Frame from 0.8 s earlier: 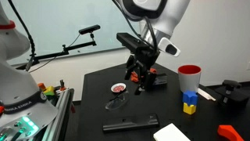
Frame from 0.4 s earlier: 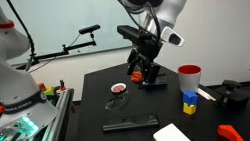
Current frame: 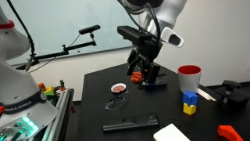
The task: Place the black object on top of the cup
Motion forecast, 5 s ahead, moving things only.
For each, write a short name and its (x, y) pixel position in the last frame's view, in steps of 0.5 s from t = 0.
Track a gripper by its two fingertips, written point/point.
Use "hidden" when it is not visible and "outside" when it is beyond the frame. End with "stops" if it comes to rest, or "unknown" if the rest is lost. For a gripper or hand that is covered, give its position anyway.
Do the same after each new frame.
black and blue box: (155, 81) (155, 81) (155, 81) (155, 81) (155, 81) (155, 81) (155, 81) (155, 82) (155, 80) (161, 67) (167, 56)
gripper: (140, 89)/(129, 76) (141, 92)/(130, 79) (150, 84)/(139, 71) (166, 83)/(155, 72) (163, 81)/(153, 71) (159, 80)/(149, 71) (159, 81)/(149, 72) (158, 82)/(150, 76) (156, 82)/(152, 79) (161, 67)/(157, 65) (168, 52)/(163, 50)

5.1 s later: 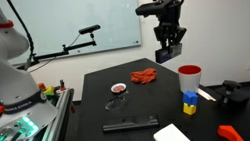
black and blue box: (169, 53) (178, 56) (187, 59) (189, 61) (188, 63) (187, 65) stops
gripper: (170, 53)/(164, 52) (180, 61)/(174, 59) (188, 59)/(182, 57) (190, 61)/(184, 59) (190, 62)/(184, 60) (193, 62)/(180, 58) (195, 59)/(177, 54) (188, 42)/(169, 39) (168, 47)/(152, 43) (158, 58)/(143, 51) (158, 66)/(144, 59)

